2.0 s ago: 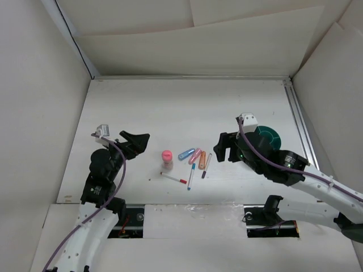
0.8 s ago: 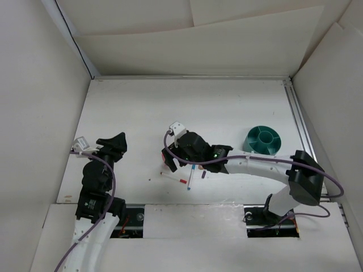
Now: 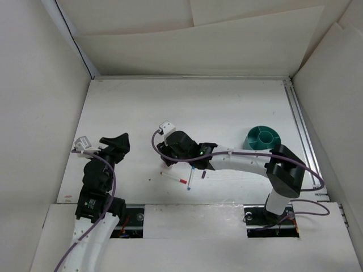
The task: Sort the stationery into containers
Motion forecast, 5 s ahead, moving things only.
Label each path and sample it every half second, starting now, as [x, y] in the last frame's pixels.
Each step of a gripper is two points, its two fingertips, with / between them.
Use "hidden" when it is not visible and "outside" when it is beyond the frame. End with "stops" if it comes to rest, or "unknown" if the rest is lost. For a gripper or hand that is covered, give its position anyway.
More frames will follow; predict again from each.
pink-capped bottle: [167, 160] [191, 127] [263, 113] [267, 125] [267, 133] [267, 134] hidden hidden [266, 137] stops
robot's left gripper: [116, 142]/[126, 133] [134, 144]/[145, 137] [150, 150]/[160, 147] [148, 139]/[158, 136] [148, 135]/[158, 132] [148, 135]/[158, 132] [147, 135]/[158, 132] [143, 129]/[151, 127] [127, 132]/[135, 127] [111, 131]/[120, 124] [109, 132]/[118, 125]
robot's right gripper: [162, 156]/[169, 150] [190, 121]/[200, 118] [267, 102]/[278, 106] [273, 116]/[283, 121] [271, 121]/[280, 126] [270, 123]/[279, 128] [268, 122]/[281, 130] [221, 132]/[221, 132] [170, 174]/[175, 169] [163, 175]/[168, 169] [163, 172]/[167, 167]

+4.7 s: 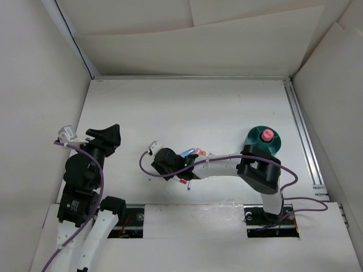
robot's left gripper: [109, 131]/[118, 124] [109, 132]/[118, 125] [109, 132]/[118, 125] [112, 131]/[121, 125] [143, 149]/[149, 146] [144, 145]/[152, 141] [143, 106]/[153, 103] [143, 72]/[154, 67] [165, 100]/[177, 97] [162, 142]/[169, 140] [166, 168]/[172, 167]
robot's right gripper: [162, 172]/[167, 167] [164, 172]/[167, 169] [166, 170]/[167, 169] [172, 140]/[172, 140] [195, 146]/[196, 145] [206, 148]/[210, 147] [209, 145]/[213, 144] [211, 141]/[215, 140] [226, 127]/[232, 127] [221, 138]/[227, 137] [216, 144]/[221, 142]

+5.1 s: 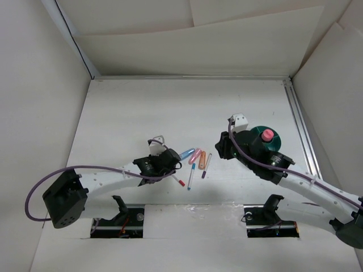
red-capped white marker: [175, 176] [175, 176] [175, 176] [176, 176] [175, 175] [176, 172] [178, 169] [181, 162] [185, 157] [187, 155] [187, 155]
robot's left gripper: [166, 168]/[172, 167] [167, 170]/[174, 168] [167, 167]/[172, 166] [170, 165]/[176, 164] [171, 166]/[174, 165] [171, 168]/[174, 168] [173, 159]/[175, 159] [178, 143]/[180, 142] [181, 141]/[183, 140] stops
robot's right gripper: [216, 145]/[221, 144] [215, 147]/[220, 146] [215, 149]/[220, 147] [215, 148]/[220, 147] [217, 145]/[222, 144] [215, 148]/[221, 145] [205, 162]/[212, 157] [197, 166]/[205, 160] [188, 163]/[194, 159] [187, 163]/[190, 161] [187, 164]/[188, 163]

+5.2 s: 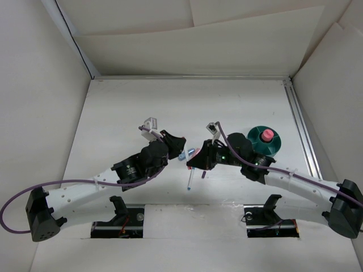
red-capped white marker: [187, 155] [188, 155] [211, 146] [233, 130] [230, 139] [225, 150] [222, 151] [223, 147] [224, 142] [227, 137] [246, 124]
robot's left gripper: [182, 140]/[184, 139] [180, 140]/[187, 137] [178, 139]/[186, 136] [186, 152]/[194, 152] [193, 151]/[201, 152] [209, 145]/[216, 145] [216, 142]/[223, 141] [220, 140]/[223, 140] [220, 137]/[222, 137] [226, 126]/[229, 126] [246, 112]/[249, 112]
robot's right gripper: [187, 164]/[187, 164] [189, 162]/[190, 162] [208, 157]/[209, 157] [233, 136]/[234, 137] [234, 146]/[235, 147] [228, 159]/[229, 159] [225, 160]/[226, 160] [226, 160]/[227, 160] [225, 159]/[229, 159] [252, 138]/[263, 139] [270, 132]/[280, 135]

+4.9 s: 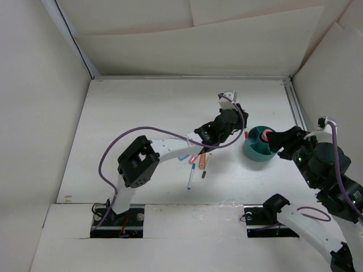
red-capped white marker: [245, 124] [251, 122] [253, 130] [253, 134] stops
robot's left gripper: [244, 114]/[247, 114] [250, 111]/[253, 111] [252, 116]/[256, 117] [244, 121]/[255, 123] [210, 148]/[213, 148] [197, 167]/[202, 167] [212, 159]/[217, 160] [210, 156]/[215, 157] [210, 156]/[215, 157] [210, 155]/[214, 156] [207, 154]/[211, 155]
robot's right gripper: [268, 132]/[279, 135] [274, 130]/[285, 133] [272, 131]/[283, 133] [271, 131]/[282, 134] [249, 142]/[249, 142] [243, 143]/[245, 143] [250, 142]/[254, 142] [253, 141]/[257, 141] [253, 141]/[257, 141] [253, 141]/[259, 141] [253, 140]/[260, 141]

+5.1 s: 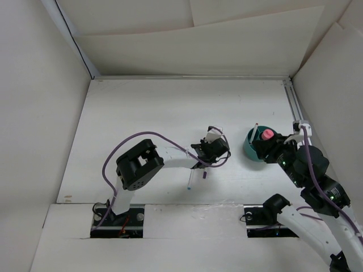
purple-capped white marker: [207, 166] [207, 165] [210, 164] [225, 142] [240, 120] [247, 119] [250, 126] [253, 132] [253, 135] stops
robot's left gripper: [207, 154]/[210, 155] [209, 154]/[211, 155] [212, 151]/[214, 151] [220, 136]/[223, 136] [234, 103]/[237, 103] [247, 102]/[249, 102] [249, 107]/[252, 107] [250, 112]/[253, 112] [247, 114]/[256, 114] [225, 120]/[229, 120] [190, 168]/[194, 168]
robot's right gripper: [254, 140]/[261, 141] [254, 139]/[262, 140] [255, 139]/[262, 139] [257, 138]/[264, 139] [263, 137]/[270, 138] [266, 138]/[273, 139] [266, 138]/[274, 139] [266, 138]/[274, 139] [266, 138]/[274, 139] [262, 140]/[267, 140] [250, 140]/[255, 140]

